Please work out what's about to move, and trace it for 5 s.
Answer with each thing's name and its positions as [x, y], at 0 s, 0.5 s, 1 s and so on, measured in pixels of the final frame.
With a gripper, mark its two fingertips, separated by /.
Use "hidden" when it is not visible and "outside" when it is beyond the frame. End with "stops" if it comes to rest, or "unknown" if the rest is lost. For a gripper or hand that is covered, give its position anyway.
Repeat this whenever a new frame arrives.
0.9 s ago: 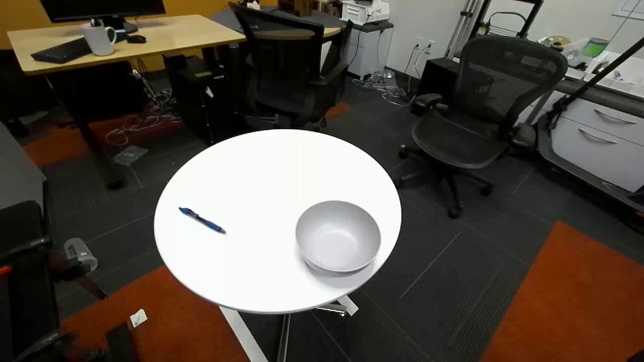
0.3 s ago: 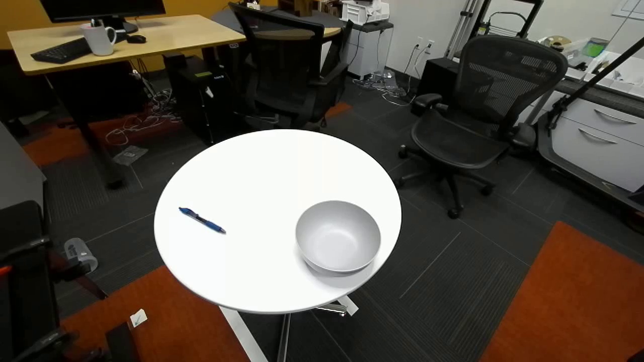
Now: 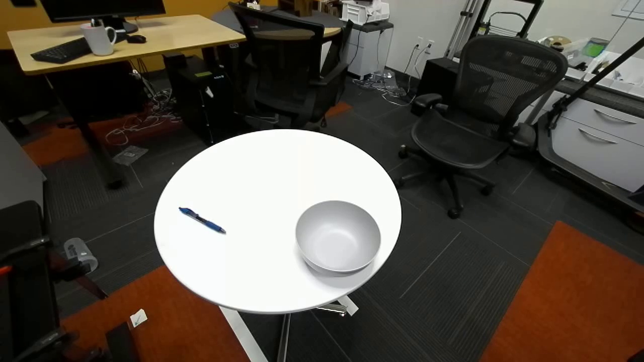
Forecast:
blue pen: [202, 220] [202, 220] [202, 220] [202, 220] [202, 220] [202, 220] [202, 220] [202, 220] [206, 217] [225, 201] [265, 167]
gripper: [31, 4]/outside [127, 108]/[132, 82] [170, 172]/[180, 142] [184, 208]/[204, 179] [194, 217]/[213, 190] [191, 226]/[214, 199] [191, 231]/[214, 205] [198, 230]/[215, 210] [210, 219]/[214, 215] [226, 209]/[229, 205] [267, 165]/[268, 161]

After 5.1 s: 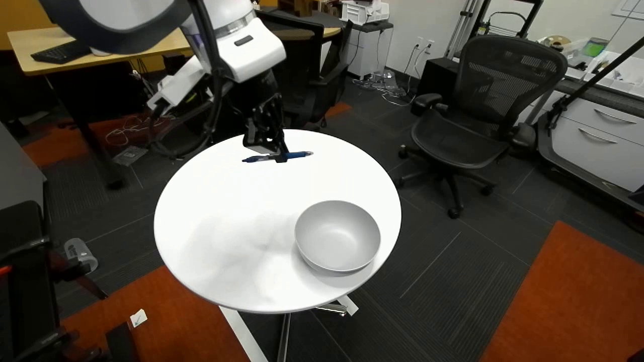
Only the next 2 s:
blue pen: [277, 157] [312, 173] [328, 201] [331, 238] [334, 242]
gripper: [282, 160]/[283, 156] [322, 173]/[323, 169] [337, 204]/[338, 200] [351, 223]/[352, 212] [354, 228]/[359, 199]

